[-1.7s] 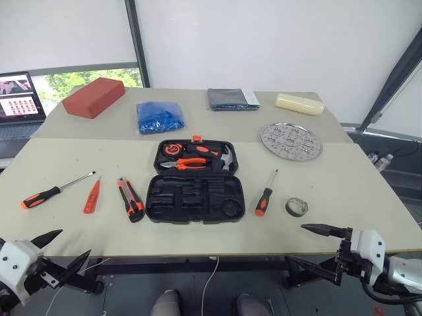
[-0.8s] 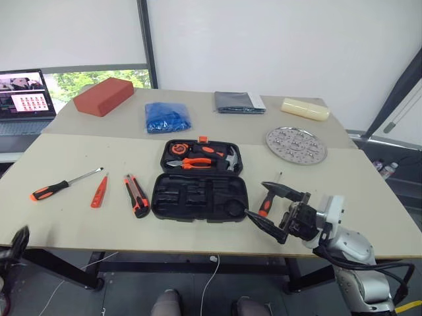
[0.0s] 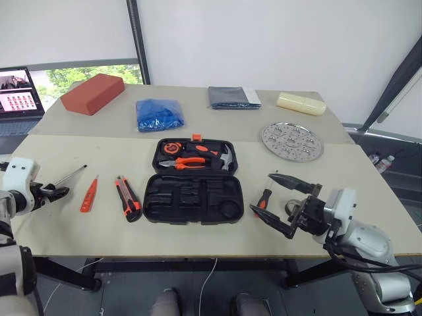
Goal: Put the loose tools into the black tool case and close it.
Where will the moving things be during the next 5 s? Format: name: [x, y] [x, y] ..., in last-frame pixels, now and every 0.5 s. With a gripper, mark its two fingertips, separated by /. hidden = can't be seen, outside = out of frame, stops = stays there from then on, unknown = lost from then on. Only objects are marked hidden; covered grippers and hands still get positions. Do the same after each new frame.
flathead screwdriver: [51, 189] [53, 190] [55, 191] [59, 192] [83, 184] [156, 172] [173, 176] [184, 179] stops
orange voltage tester pen: [89, 196] [91, 195] [93, 195] [96, 195] [99, 193] [99, 192] hidden hidden hidden [95, 194] [96, 194]
left gripper: [54, 186]/[70, 188] [48, 187]/[65, 190] [41, 189]/[60, 192] [47, 191]/[62, 194] [87, 182]/[92, 187] [155, 169]/[155, 178] [172, 174]/[173, 180] [185, 175]/[186, 181] [191, 176]/[191, 180] [191, 180]/[192, 184] [160, 192]/[168, 210]
right gripper: [268, 174]/[249, 205] [269, 178]/[251, 207] [271, 181]/[253, 210] [274, 183]/[256, 212] [280, 178]/[262, 207] [286, 168]/[268, 198] [288, 172]/[269, 202] [288, 176]/[270, 205] [288, 179]/[269, 208] [289, 184]/[269, 210] [313, 207]/[288, 222]

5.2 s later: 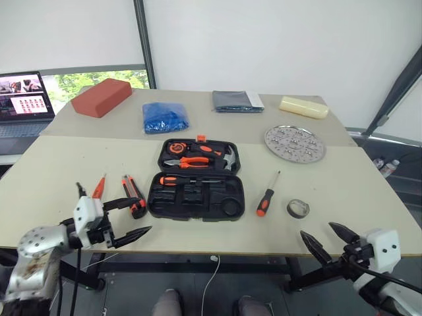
Phillips screwdriver: [267, 196] [266, 196] [265, 195] [265, 194] [268, 195] [266, 195] [253, 157] [217, 176] [207, 184] stops
orange voltage tester pen: [97, 194] [94, 196] [92, 196] [89, 197] [91, 196] [89, 197] stops
orange and black utility knife: [134, 197] [131, 199] [130, 199] [127, 199] [129, 199] [128, 199] [124, 201] stops
left gripper: [140, 199]/[152, 226] [152, 207]/[164, 236] [157, 204]/[168, 234] [156, 199]/[169, 229] [151, 201]/[166, 229] [165, 201]/[178, 232] [153, 196]/[169, 223] [136, 196]/[156, 220] [132, 196]/[153, 220] [132, 193]/[154, 217] [131, 192]/[154, 216]
right gripper: [328, 223]/[301, 230] [290, 200]/[264, 206] [276, 193]/[262, 197] [268, 189]/[259, 198] [268, 178]/[255, 184] [261, 190]/[252, 211] [263, 169]/[255, 174] [229, 175]/[228, 182] [219, 179]/[220, 188] [219, 181]/[219, 190] [216, 160]/[216, 173]

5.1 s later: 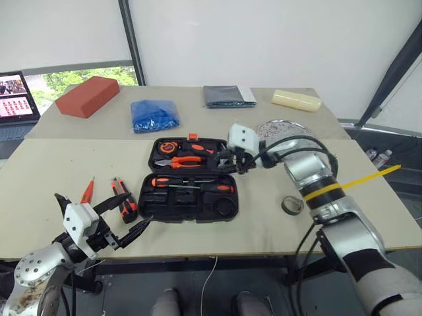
orange voltage tester pen: [86, 197] [86, 197] [85, 199] [87, 197] [94, 194] [87, 195] [112, 182] [172, 191] stops
left gripper: [131, 192]/[154, 216] [133, 192]/[154, 215] [129, 198]/[150, 219] [36, 241]/[70, 242] [37, 207]/[69, 205] [86, 195]/[96, 195] [110, 181]/[116, 186] [165, 188]/[166, 195] [169, 186]/[169, 197] [173, 185]/[173, 194] [176, 187]/[176, 189]
right gripper: [215, 155]/[216, 169] [196, 182]/[196, 186] [194, 184]/[194, 187] [239, 177]/[235, 201] [253, 158]/[246, 190] [249, 151]/[243, 186] [257, 160]/[252, 194] [262, 167]/[257, 201] [262, 171]/[257, 204] stops

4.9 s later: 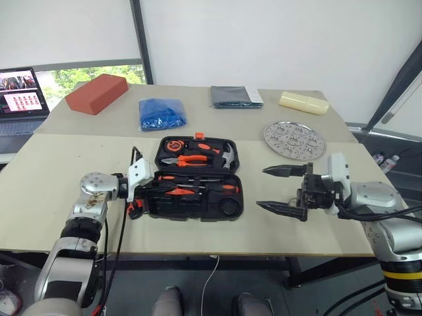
orange voltage tester pen: [175, 192] [170, 194] [167, 194] [172, 192] stops
orange and black utility knife: [131, 197] [127, 200] [123, 201] [129, 198] [128, 196] [125, 192] [122, 188] [164, 205] [178, 206] [183, 207] [183, 208]
roll of black tape: [298, 207] [293, 205] [290, 205] [295, 206] stops
left gripper: [177, 186]/[177, 188] [173, 191]/[173, 194] [97, 202]/[117, 211] [68, 204]/[97, 204] [91, 188]/[114, 187] [105, 183]/[122, 187] [119, 178]/[129, 188] [160, 199]/[162, 213] [177, 201]/[177, 212] [183, 200]/[183, 215] [186, 193]/[187, 198]
right gripper: [262, 171]/[256, 202] [260, 172]/[254, 203] [264, 169]/[255, 201] [267, 166]/[260, 197] [265, 163]/[259, 196] [265, 163]/[260, 197] [264, 163]/[260, 198] [273, 170]/[268, 205] [276, 174]/[270, 209] [276, 175]/[271, 210] [274, 175]/[267, 208]

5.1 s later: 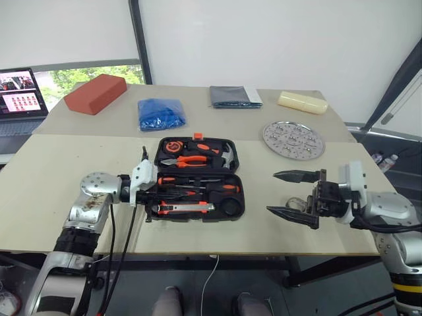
roll of black tape: [297, 207] [297, 207] [295, 208] [294, 208] [291, 206] [294, 207] [280, 205] [232, 203] [228, 207] [227, 209] [226, 211]
left gripper: [187, 192]/[187, 195] [191, 202]/[190, 205] [191, 205]/[191, 207] [162, 198]/[173, 231] [165, 206]/[175, 241] [174, 207]/[185, 242] [168, 205]/[179, 239] [156, 211]/[169, 242] [148, 206]/[162, 233] [139, 192]/[151, 209] [150, 182]/[153, 188]
right gripper: [273, 175]/[266, 207] [274, 178]/[266, 210] [276, 180]/[267, 211] [336, 208]/[320, 232] [324, 199]/[312, 223] [297, 203]/[291, 221] [280, 207]/[278, 212] [234, 206]/[232, 212] [227, 200]/[226, 208] [226, 183]/[226, 194] [227, 178]/[227, 182]

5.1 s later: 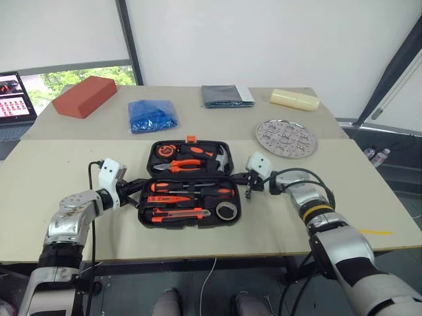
flathead screwdriver: [177, 186] [181, 194] [181, 197] [181, 197] [183, 193] hidden hidden hidden hidden hidden hidden
Phillips screwdriver: [206, 192] [210, 200] [211, 204] [211, 204] [213, 198] hidden hidden hidden hidden hidden hidden
orange voltage tester pen: [169, 199] [171, 207] [172, 211] [172, 211] [175, 206] hidden hidden hidden hidden hidden hidden
orange and black utility knife: [178, 215] [181, 223] [182, 228] [182, 228] [186, 221] [195, 218] hidden hidden hidden hidden hidden
roll of black tape: [226, 211] [231, 220] [233, 225] [233, 226] [236, 215] [247, 209] hidden hidden hidden hidden hidden
black tool case: [190, 185] [193, 192] [194, 196] [194, 196] [196, 186] [207, 193] [213, 204] [210, 208] [207, 202] [204, 195] [202, 196]
left gripper: [152, 180]/[153, 184] [156, 179]/[156, 182] [159, 174]/[159, 178] [162, 171]/[162, 175] [156, 167]/[159, 171] [147, 179]/[155, 187] [152, 188]/[159, 196] [165, 184]/[167, 189] [172, 179]/[172, 182] [185, 171]/[185, 174] [216, 190]/[216, 193]
right gripper: [227, 176]/[227, 180] [230, 178]/[230, 182] [231, 176]/[231, 179] [231, 173]/[231, 177] [232, 164]/[233, 167] [247, 171]/[248, 176] [254, 196]/[255, 201] [250, 224]/[250, 227] [245, 220]/[245, 222] [242, 208]/[242, 210] [232, 214]/[233, 217]

